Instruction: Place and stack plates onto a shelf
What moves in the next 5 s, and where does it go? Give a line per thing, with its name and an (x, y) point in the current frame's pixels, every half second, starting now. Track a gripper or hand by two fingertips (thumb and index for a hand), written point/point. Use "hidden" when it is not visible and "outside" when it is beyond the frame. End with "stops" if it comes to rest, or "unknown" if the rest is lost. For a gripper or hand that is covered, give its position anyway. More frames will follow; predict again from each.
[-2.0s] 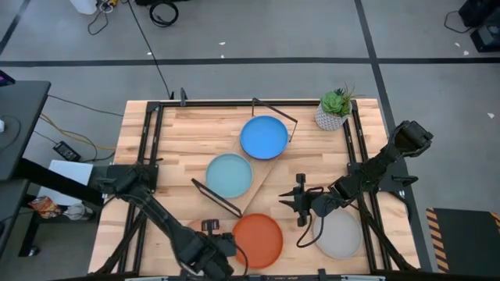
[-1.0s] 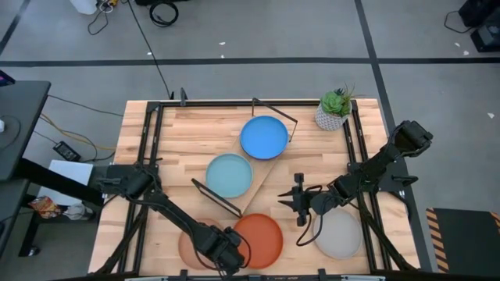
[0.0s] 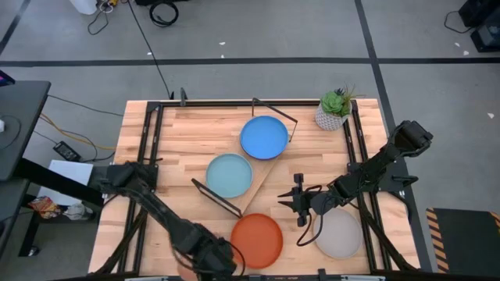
salmon pink plate: (197, 261) (239, 193) (231, 165) (228, 171) stops
orange plate: (257, 240) (257, 240) (257, 240) (257, 240) (257, 240) (257, 240) (257, 240) (258, 240) (265, 232) (269, 226) (269, 226)
robot's left gripper: (207, 279)/outside (237, 223)/(238, 224) (243, 170)/(244, 170) (232, 196)/(232, 197) (236, 192)/(237, 200) (262, 232)/(259, 240) (237, 250)/(233, 257) (238, 248)/(233, 253) (242, 250)/(242, 250) (254, 243)/(251, 247) (258, 244)/(254, 249)
robot's right gripper: (278, 202)/(278, 197) (278, 203)/(278, 199) (278, 204)/(278, 199) (279, 204)/(278, 199) (279, 205)/(279, 200) (282, 203)/(282, 198) (287, 202)/(287, 197) (287, 203)/(287, 198) (288, 206)/(287, 201) (293, 222)/(291, 217) (297, 236)/(293, 230)

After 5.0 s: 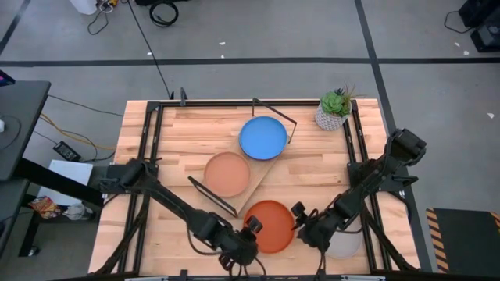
orange plate: (269, 226) (269, 226) (272, 216) (276, 205) (273, 183) (260, 150) (262, 140) stops
robot's left gripper: (258, 244)/(254, 249) (267, 190)/(267, 194) (250, 167)/(250, 167) (225, 158)/(225, 159) (216, 161)/(216, 166) (211, 156)/(212, 161) (211, 157)/(212, 162) (211, 158)/(211, 162) (210, 158)/(211, 163) (209, 161)/(210, 165) (209, 165)/(209, 169)
robot's right gripper: (297, 236)/(293, 230) (296, 236)/(291, 231) (293, 230)/(291, 228) (293, 227)/(293, 227) (288, 209)/(287, 208) (271, 168)/(270, 167) (269, 156)/(269, 153) (277, 185)/(274, 178) (303, 214)/(300, 207) (321, 216)/(318, 209) (325, 214)/(324, 213)

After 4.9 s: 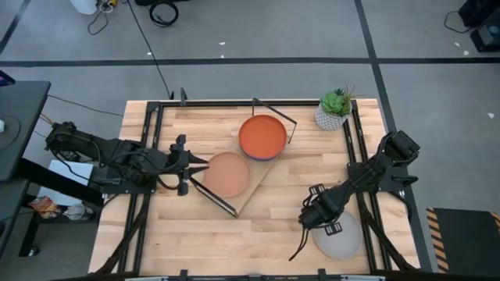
light gray plate: (337, 233) (323, 224) (308, 216) (294, 208) (286, 209) (279, 209) (276, 208) (268, 195) (254, 172) (248, 165) (248, 165)
robot's left gripper: (209, 162)/(209, 167) (218, 167)/(218, 171) (239, 184)/(238, 189) (265, 197)/(262, 204) (272, 202)/(268, 208) (268, 207)/(265, 211) (266, 211)/(265, 212) (260, 202)/(260, 204) (244, 175)/(244, 178) stops
robot's right gripper: (325, 215)/(323, 211) (321, 209)/(320, 208) (310, 195)/(310, 195) (303, 190)/(303, 190) (298, 190)/(298, 190) (288, 189)/(288, 189) (285, 187)/(285, 185) (287, 155)/(286, 149) (285, 169)/(283, 162) (276, 180)/(273, 172) (261, 176)/(258, 168)

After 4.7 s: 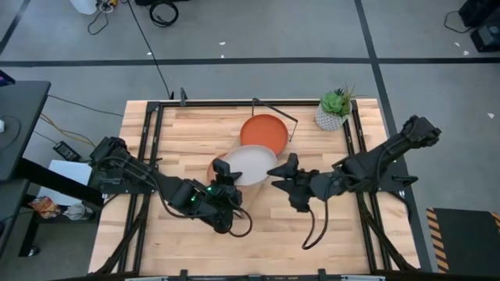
light gray plate: (248, 165) (248, 166) (249, 167) (255, 168) (248, 183) (240, 176) (232, 173) stops
robot's left gripper: (242, 173)/(242, 175) (242, 174)/(242, 176) (241, 178)/(241, 186) (227, 172)/(230, 184) (215, 172)/(217, 184) (205, 163)/(208, 175) (205, 165)/(208, 177) (206, 165)/(208, 177) (206, 167)/(208, 178) (205, 169)/(208, 179) (194, 162)/(196, 171)
robot's right gripper: (272, 183)/(268, 173) (259, 172)/(256, 166) (260, 170)/(259, 167) (264, 177)/(262, 174) (259, 185)/(257, 184) (251, 182)/(250, 180) (242, 178)/(240, 175) (252, 187)/(247, 180) (260, 177)/(257, 169) (285, 178)/(286, 169) (296, 185)/(297, 176)

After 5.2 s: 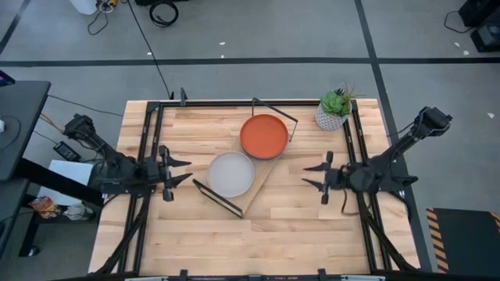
orange snack bag: (45, 207) (45, 207) (45, 207) (45, 207) (45, 207) (45, 207) (45, 207) (45, 207) (45, 207) (45, 207) (37, 214)
robot's left gripper: (191, 163)/(192, 172) (186, 159)/(188, 168) (184, 167)/(184, 174) (184, 173)/(184, 180) stops
robot's right gripper: (300, 179)/(301, 171) (306, 163)/(308, 156) (305, 157)/(305, 153) (307, 145)/(308, 141) stops

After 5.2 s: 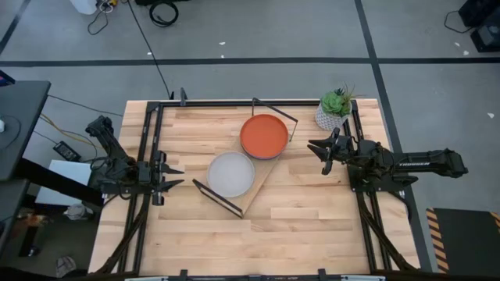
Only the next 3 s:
human hand: (30, 223)/(29, 216) outside outside outside outside outside (11, 240)/(12, 233)

